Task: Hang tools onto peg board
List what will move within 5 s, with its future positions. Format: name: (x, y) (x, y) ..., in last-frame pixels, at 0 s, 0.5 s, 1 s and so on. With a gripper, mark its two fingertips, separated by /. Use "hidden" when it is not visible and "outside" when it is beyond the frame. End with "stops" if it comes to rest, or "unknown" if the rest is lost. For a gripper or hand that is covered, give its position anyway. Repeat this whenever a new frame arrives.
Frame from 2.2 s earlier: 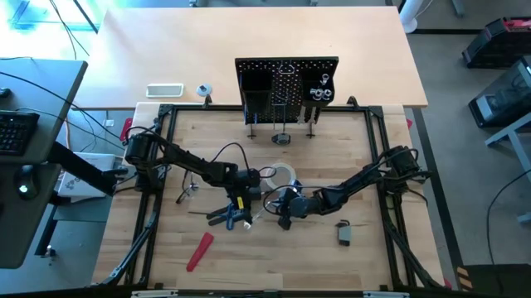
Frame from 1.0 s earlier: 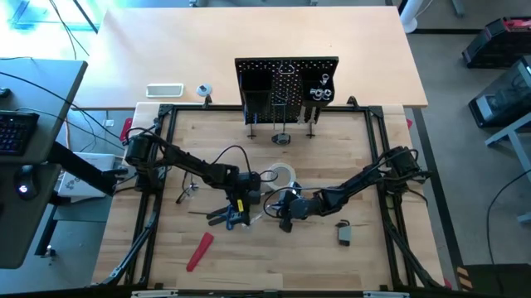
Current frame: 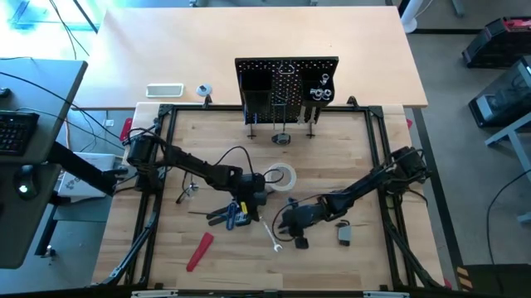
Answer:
clear safety glasses: (265, 194) (276, 196) stops
robot's left gripper: (258, 221)/(258, 221) (271, 221)/(271, 221) (271, 217)/(271, 217) (271, 225)/(271, 225) (270, 224)/(270, 224) stops
robot's right gripper: (279, 232)/(278, 228) (279, 236)/(278, 232) (282, 233)/(281, 229) (274, 227)/(274, 223) (270, 224)/(270, 220) (265, 223)/(265, 219) (269, 224)/(269, 220) (271, 225)/(270, 216) (272, 221)/(272, 212) (274, 223)/(273, 213) (275, 219)/(276, 209)

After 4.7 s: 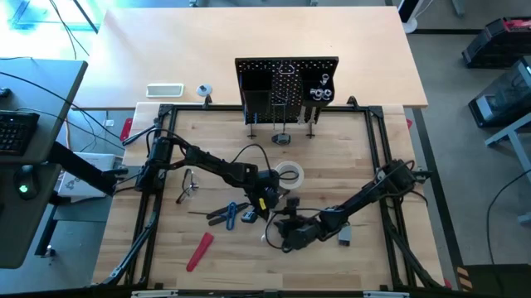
robot's left gripper: (266, 220)/(266, 220) (268, 221)/(268, 221) (270, 212)/(270, 212) (275, 214)/(275, 214) (263, 213)/(263, 214) (263, 216)/(258, 226) (266, 219)/(261, 229) stops
robot's right gripper: (275, 222)/(275, 212) (274, 217)/(275, 207) (271, 225)/(272, 214) (269, 227)/(269, 217) (282, 220)/(284, 210) (282, 214)/(283, 210) stops

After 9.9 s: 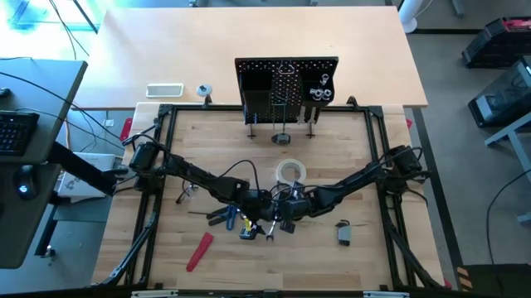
silver wrench: (274, 223) (275, 222) (274, 221) (273, 219) (272, 217) (272, 214) (271, 213) (271, 212) (271, 209) (272, 204) (272, 193)
robot's left gripper: (269, 222)/(265, 234) (267, 223)/(264, 234) (267, 222)/(265, 232) (266, 216)/(266, 227) (265, 216)/(266, 229) (263, 217)/(265, 229) (253, 214)/(255, 225) (250, 217)/(250, 222) (247, 218)/(246, 224) (246, 213)/(244, 218) (255, 196)/(254, 202)
robot's right gripper: (281, 208)/(281, 207) (283, 208)/(284, 208) (286, 208)/(286, 208) (285, 206)/(285, 206) (284, 205)/(284, 205) (281, 209)/(281, 209) (281, 209)/(281, 209) (281, 208)/(281, 208) (279, 210)/(279, 210) (281, 213)/(284, 210) (299, 203)/(302, 199)

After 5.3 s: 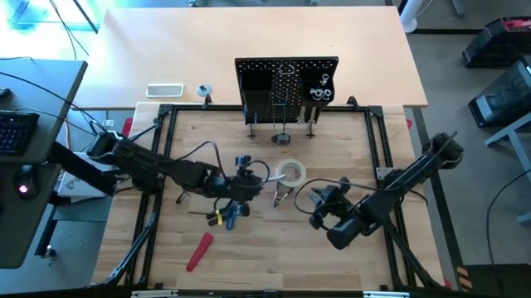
silver wrench: (272, 180) (279, 163) (286, 147) (293, 130) (300, 129) (304, 130) (304, 131) (304, 132) (304, 134) (306, 137) (312, 135)
robot's left gripper: (263, 180)/(263, 186) (276, 159)/(276, 165) (281, 144)/(282, 150) (287, 133)/(289, 139) (298, 132)/(300, 138) (300, 130)/(303, 136) (301, 132)/(304, 138) (302, 135)/(305, 140) (303, 133)/(305, 138) (303, 139)/(305, 143) (304, 144)/(305, 148)
robot's right gripper: (308, 193)/(311, 190) (321, 180)/(324, 176) (338, 166)/(340, 161) (357, 167)/(356, 161) (355, 164)/(356, 158) (335, 163)/(335, 157) (311, 147)/(313, 143) (297, 135)/(299, 132) (298, 131)/(298, 130) (298, 133)/(299, 133) (311, 132)/(311, 131)

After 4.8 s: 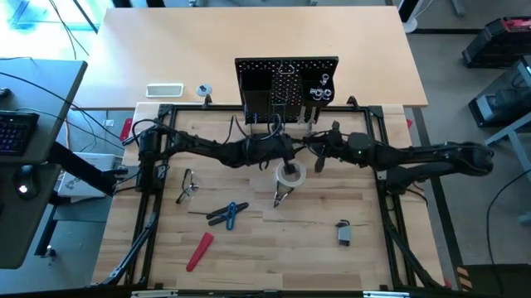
silver wrench: (307, 140) (319, 127) (310, 123) (313, 122) (312, 121) (309, 116) (311, 115) stops
robot's left gripper: (305, 144)/(306, 148) (302, 147)/(304, 151) (303, 156)/(303, 161) (300, 163)/(301, 167) (301, 163)/(301, 167) (301, 162)/(302, 166) (301, 162)/(302, 167) (299, 165)/(300, 169) (276, 167)/(276, 171) (246, 196)/(246, 200) (252, 198)/(251, 203)
robot's right gripper: (303, 138)/(303, 138) (315, 130)/(315, 130) (306, 125)/(306, 125) (309, 123)/(309, 123) (312, 120)/(312, 120) (309, 120)/(309, 120) (309, 117)/(310, 116) (311, 116)/(314, 111) (318, 132)/(320, 125) (320, 183)/(318, 174) (318, 195)/(314, 185)

